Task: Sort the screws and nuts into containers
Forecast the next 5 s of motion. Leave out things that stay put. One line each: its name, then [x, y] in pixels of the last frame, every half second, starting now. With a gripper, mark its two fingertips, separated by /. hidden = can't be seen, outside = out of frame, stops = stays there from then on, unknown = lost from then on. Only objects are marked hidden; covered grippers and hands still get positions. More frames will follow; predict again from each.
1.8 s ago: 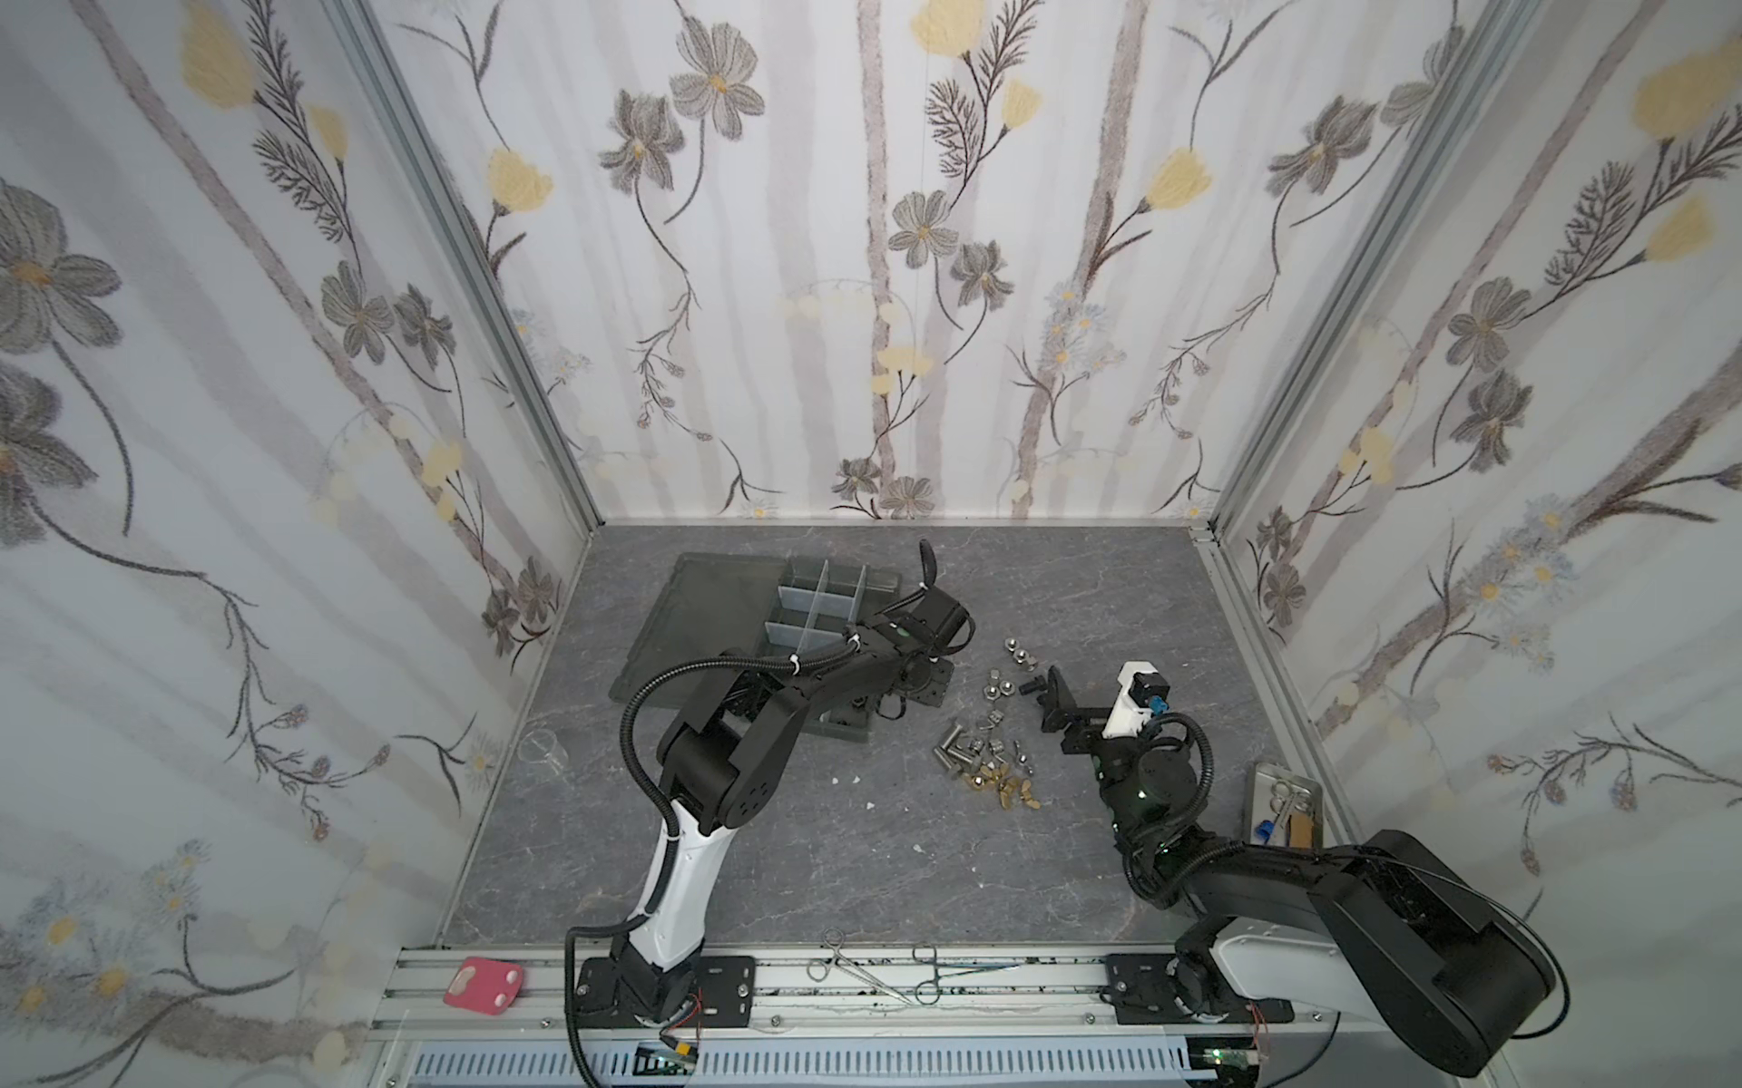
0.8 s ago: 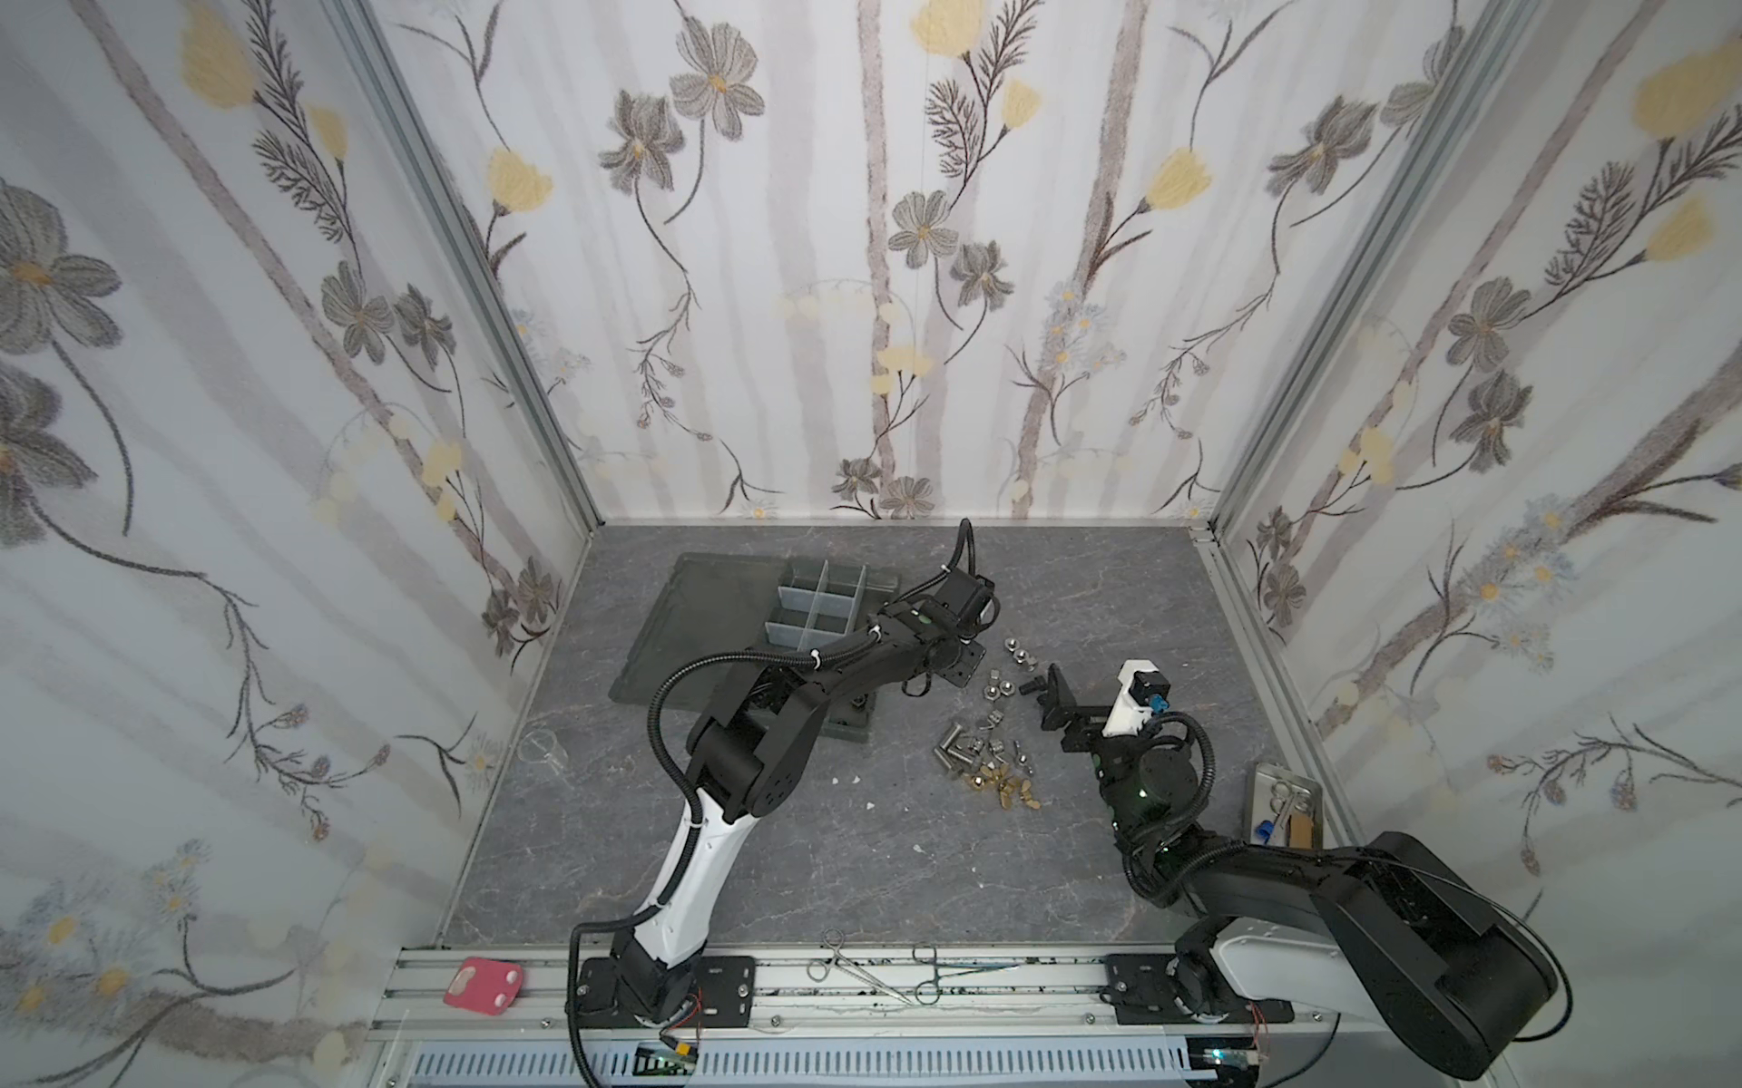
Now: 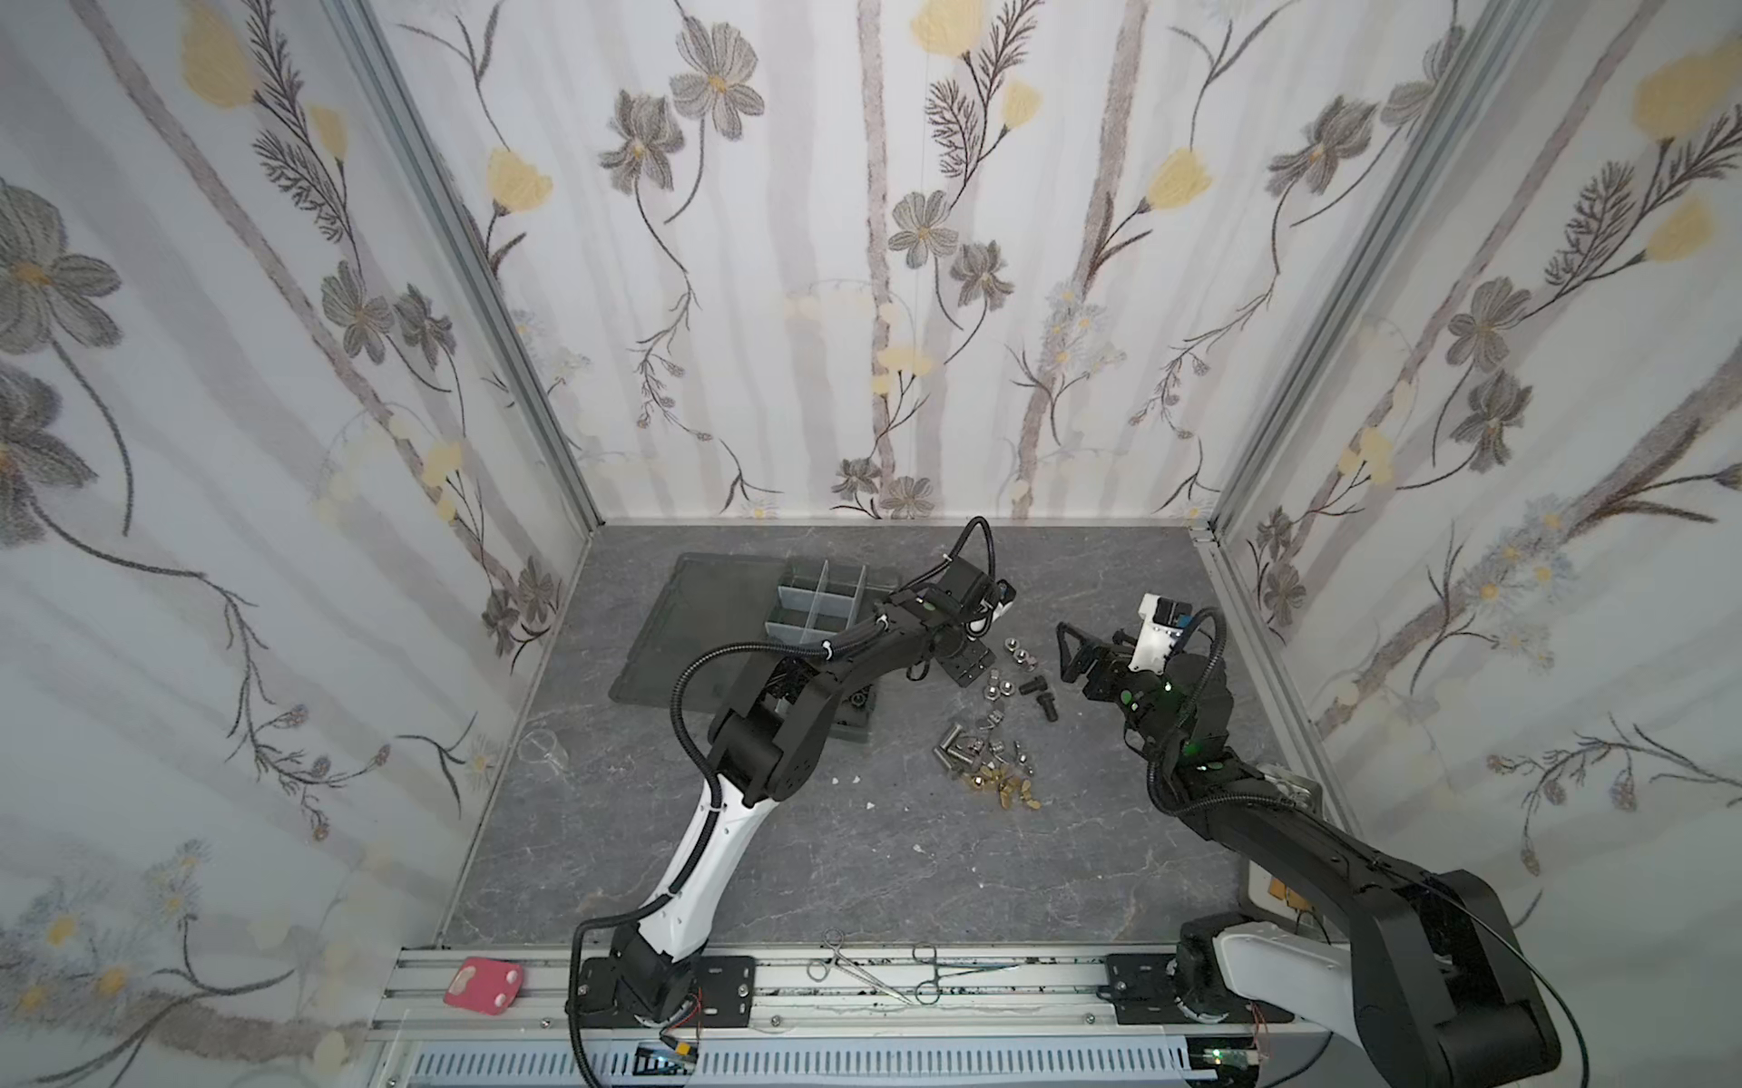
robot's left gripper: [948, 630]/[981, 667] [936, 648]/[983, 671] [946, 662]/[975, 674] [955, 664]/[974, 672] [928, 635]/[950, 642] [791, 701]/[816, 701] [791, 685]/[830, 687] [889, 613]/[929, 623] [943, 642]/[981, 659] [914, 636]/[956, 654] [912, 626]/[956, 645]
robot's right gripper: [1061, 625]/[1113, 634] [1056, 635]/[1105, 643] [1049, 637]/[1098, 641] [1050, 639]/[1099, 643] [1037, 639]/[1086, 641] [1006, 640]/[1056, 635] [1007, 643]/[1058, 636] [1035, 632]/[1088, 632] [1037, 670]/[1065, 673] [1032, 694]/[1064, 696] [1040, 689]/[1049, 689]

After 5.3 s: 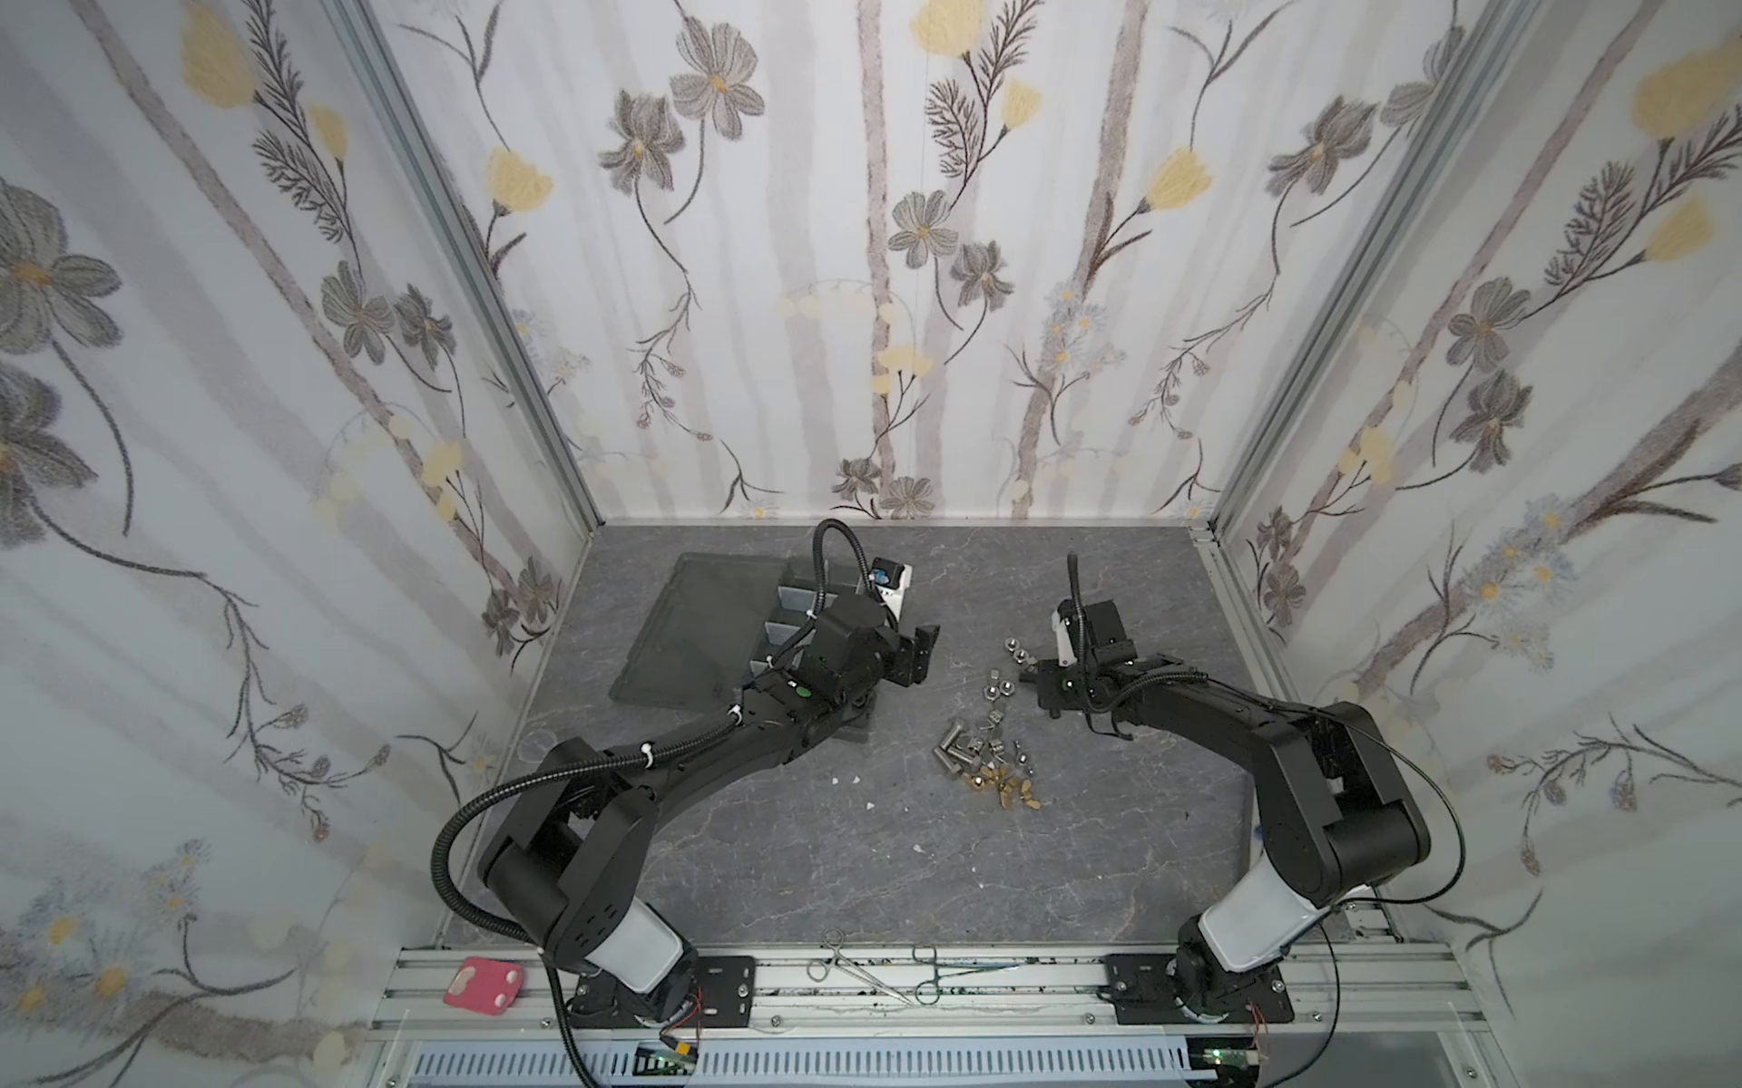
robot's left gripper: [889, 614]/[935, 629] [722, 630]/[781, 615] [662, 681]/[717, 651] [680, 684]/[736, 658] [698, 665]/[752, 642] [834, 608]/[893, 626] [901, 618]/[953, 650] stops
robot's right gripper: [1043, 683]/[1054, 683] [861, 625]/[869, 621] [754, 697]/[761, 691] [779, 672]/[786, 667] [784, 666]/[808, 652] [944, 585]/[974, 580] [1039, 649]/[1073, 651] [1007, 661]/[1044, 663] [1022, 664]/[1048, 668] stops

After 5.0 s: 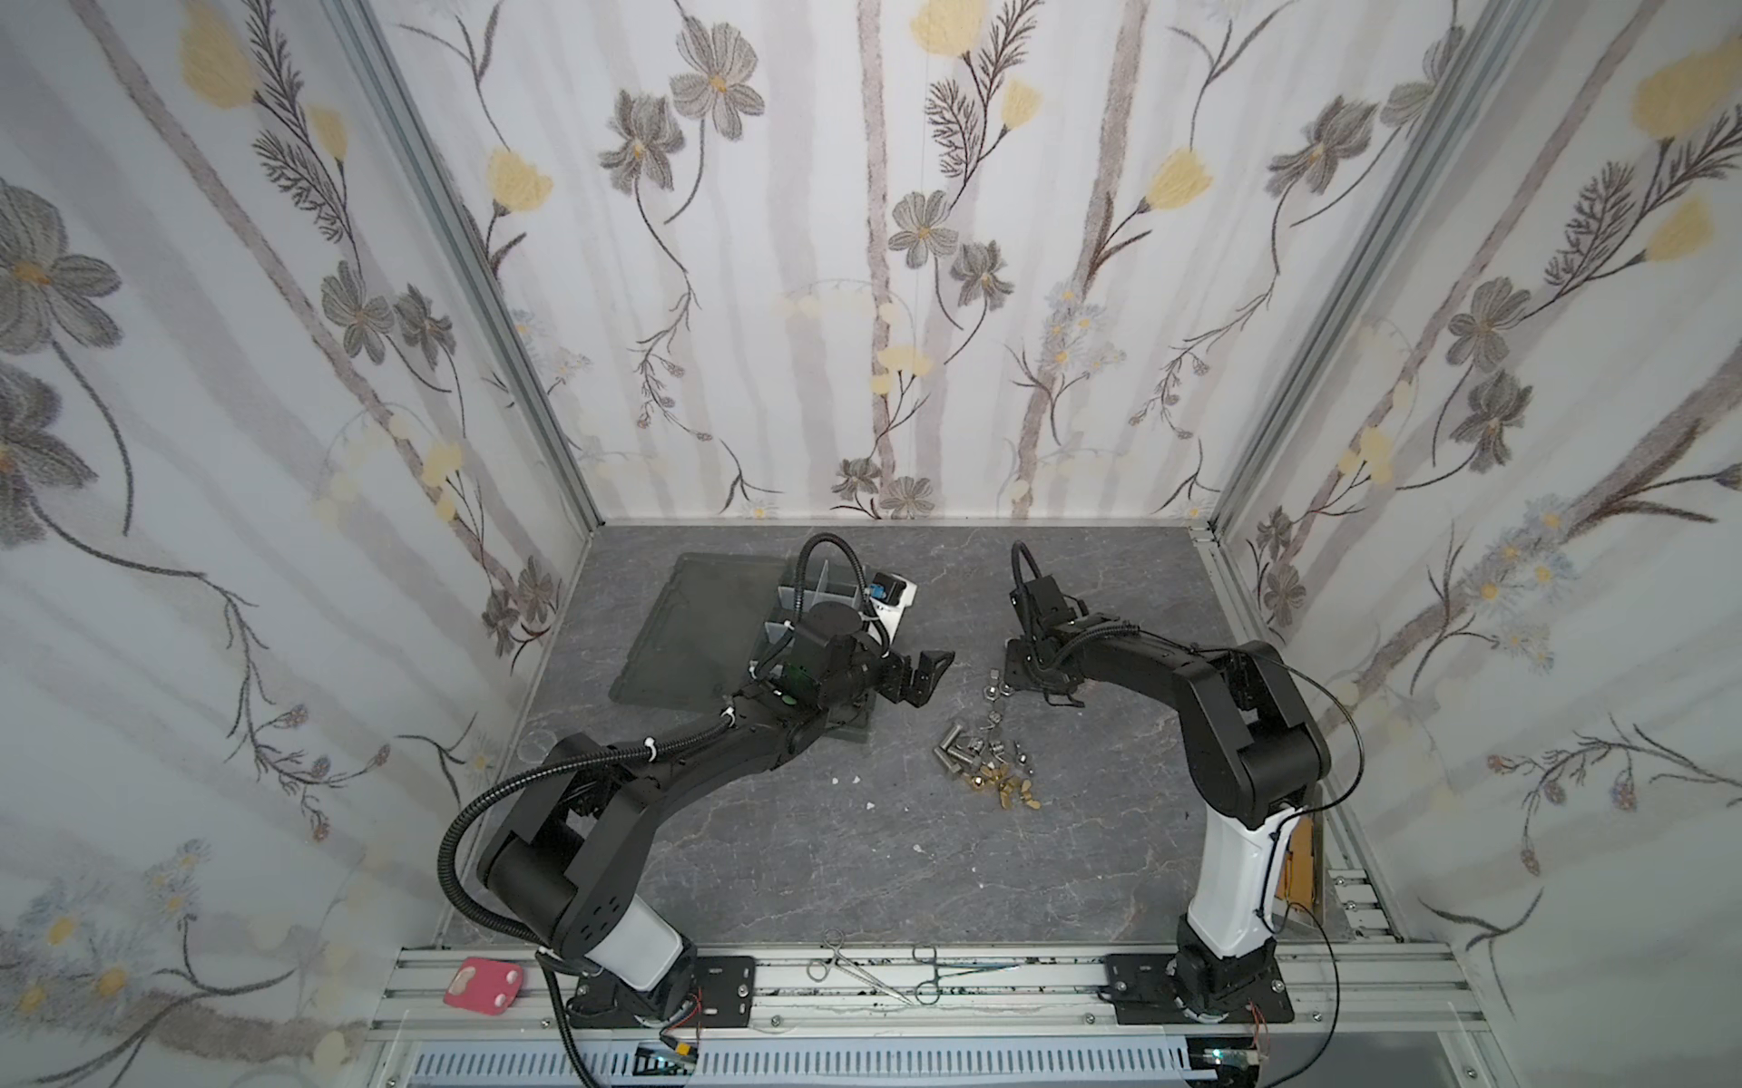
robot's left gripper: [898, 624]/[951, 655] [896, 624]/[950, 654] [895, 623]/[949, 653] [890, 624]/[945, 654] [870, 614]/[930, 641] [704, 627]/[768, 609] [690, 651]/[752, 628] [762, 605]/[826, 602] [957, 664]/[997, 682] [942, 718]/[974, 733] [936, 717]/[962, 729]
robot's right gripper: [1016, 672]/[1044, 677] [1015, 681]/[1047, 683] [1021, 675]/[1038, 676] [1028, 679]/[1034, 679] [1029, 658]/[1035, 658] [843, 651]/[848, 649] [789, 675]/[798, 669] [864, 635]/[880, 627] [1036, 660]/[1073, 658] [1037, 695]/[1078, 688] [1013, 705]/[1054, 691]

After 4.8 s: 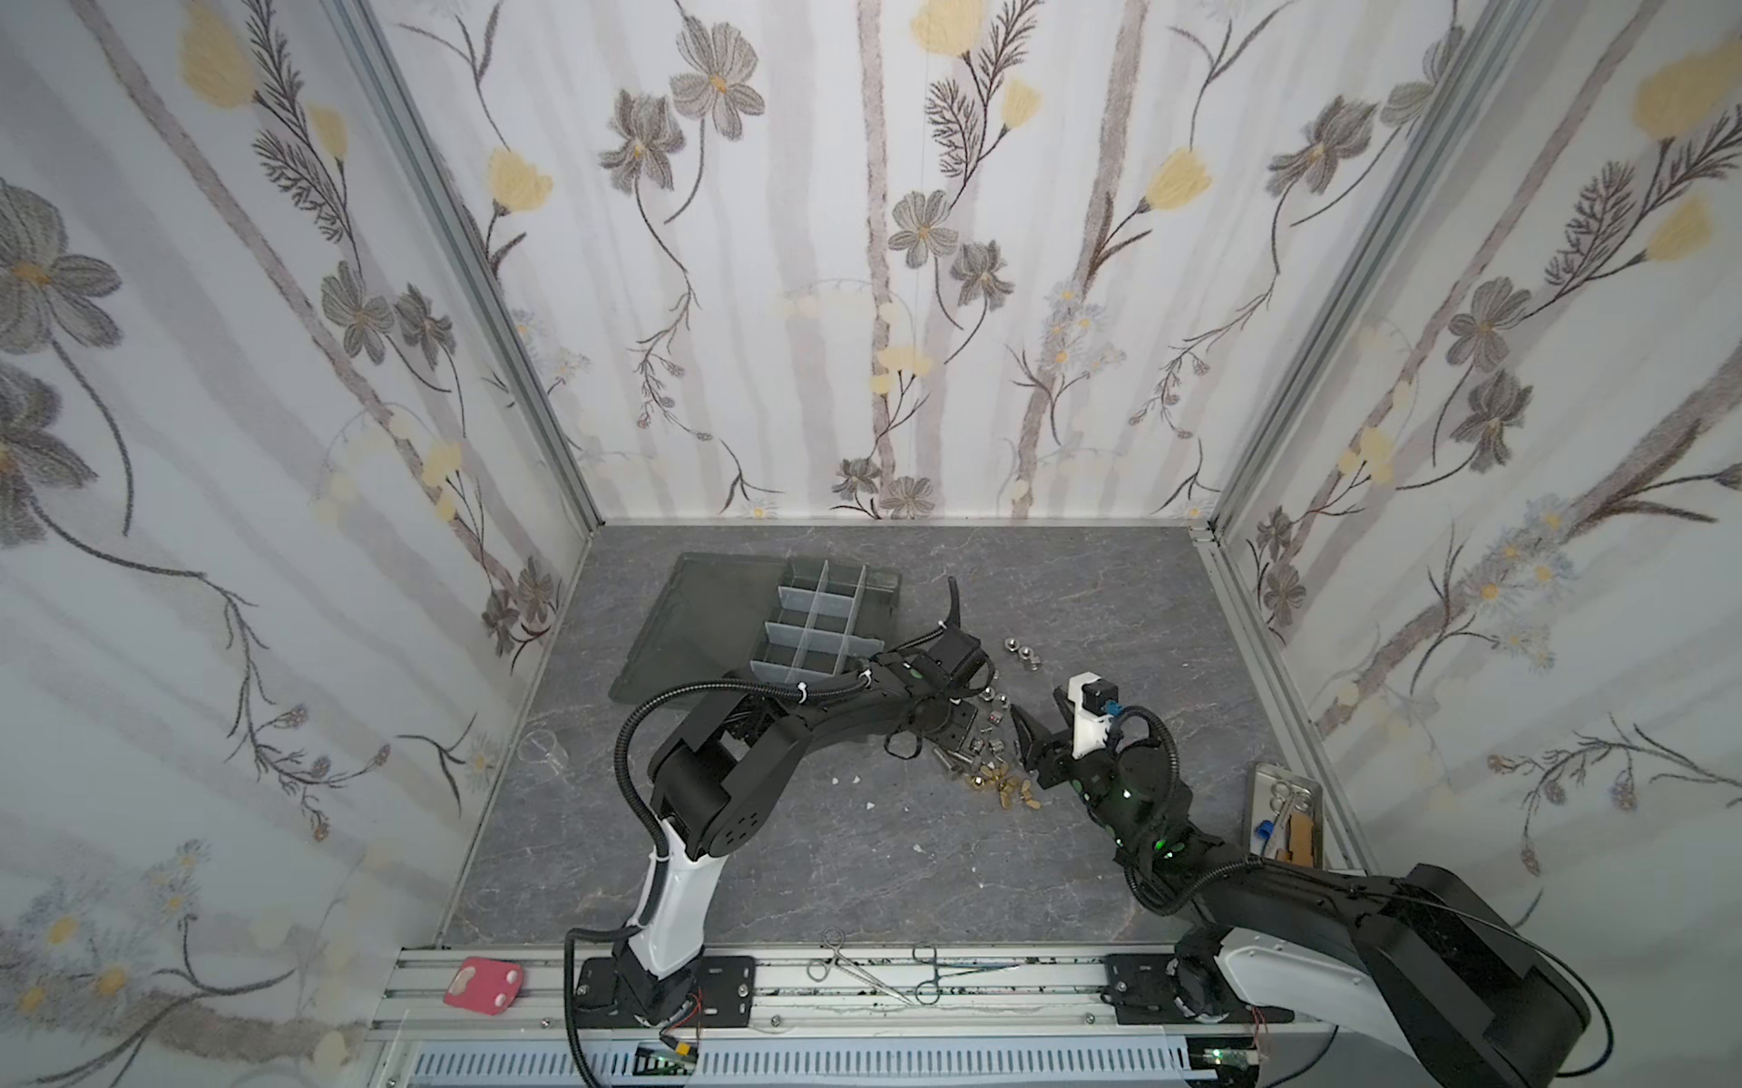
robot's left gripper: [934, 718]/[963, 732] [944, 712]/[963, 721] [949, 718]/[958, 721] [928, 710]/[962, 725] [924, 722]/[963, 741] [932, 732]/[951, 739] [936, 717]/[948, 721] [867, 611]/[880, 613] [812, 629]/[825, 632] [826, 617]/[856, 624] [907, 711]/[934, 738]

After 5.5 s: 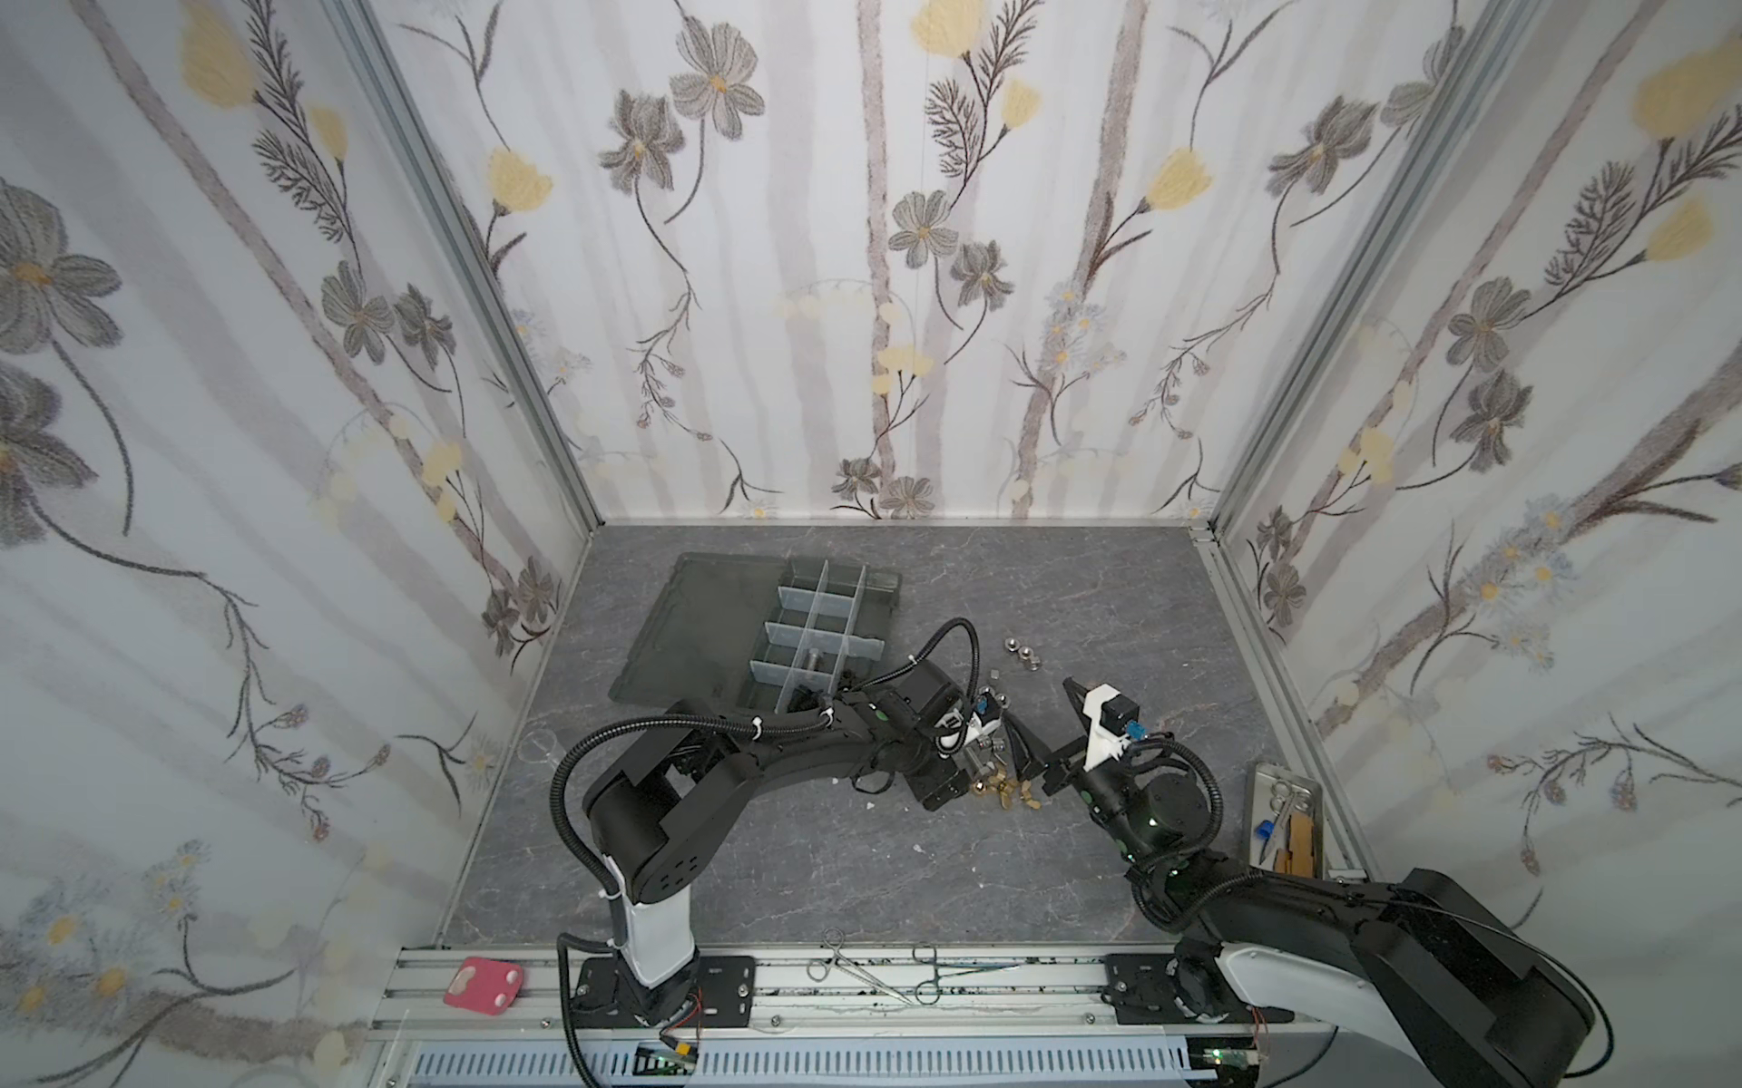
robot's left gripper: [939, 750]/[965, 793] [946, 757]/[959, 779] [940, 749]/[949, 762] [844, 617]/[858, 623] [812, 623]/[826, 625] [817, 648]/[839, 652] [886, 632]/[918, 648] [947, 708]/[988, 745] [953, 736]/[998, 772] [953, 736]/[987, 765] [943, 738]/[982, 767]
robot's right gripper: [1005, 713]/[1063, 684] [1002, 720]/[1058, 688] [1013, 709]/[1073, 686] [1004, 707]/[1063, 684] [1005, 704]/[1065, 681] [1003, 704]/[1063, 680] [1008, 705]/[1067, 681] [1044, 714]/[1108, 697] [1022, 722]/[1085, 701] stops

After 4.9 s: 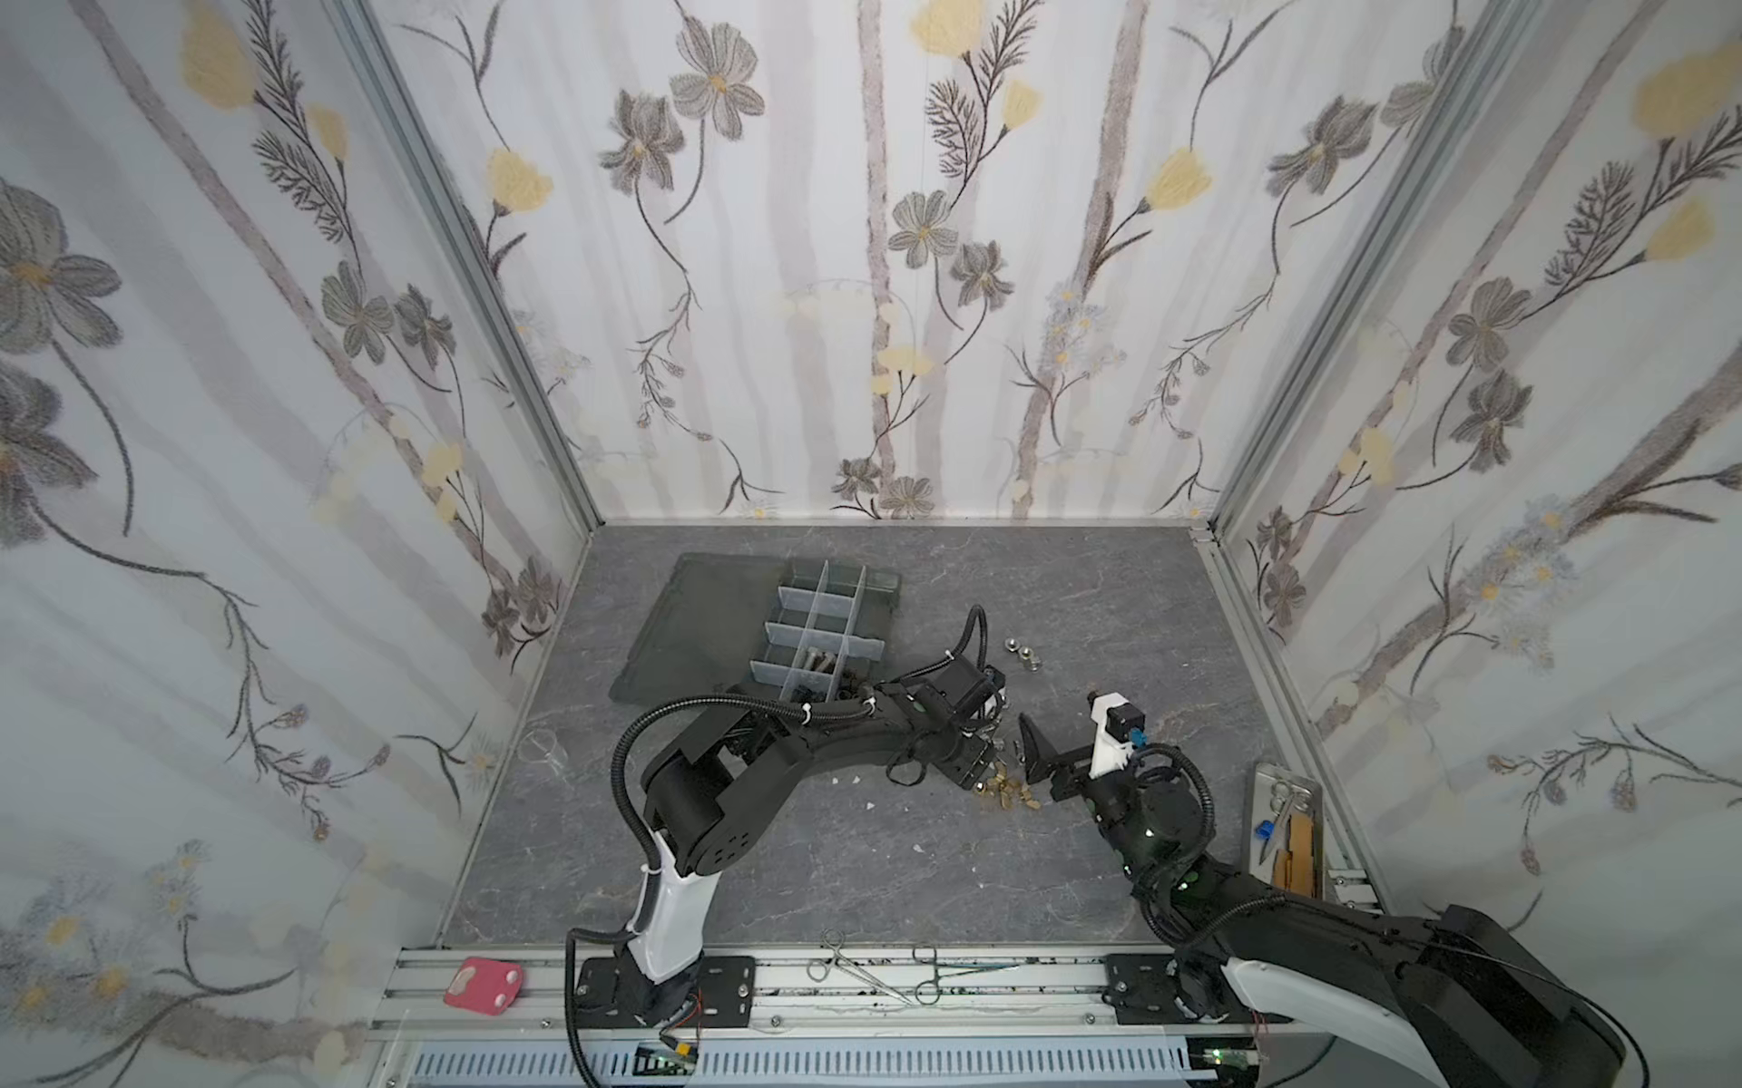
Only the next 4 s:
robot's left gripper: [945, 738]/[983, 767] [942, 745]/[976, 767] [941, 747]/[970, 766] [932, 725]/[959, 740] [841, 653]/[870, 659] [794, 663]/[824, 665] [816, 633]/[863, 642] [935, 659]/[973, 680] [948, 698]/[978, 719]
robot's right gripper: [1021, 717]/[1086, 697] [1021, 716]/[1086, 697] [1020, 713]/[1085, 695] [1019, 713]/[1083, 694] [1016, 714]/[1080, 696] [1016, 713]/[1080, 695] [1015, 712]/[1080, 694] [1049, 691]/[1120, 686] [1047, 676]/[1077, 676]

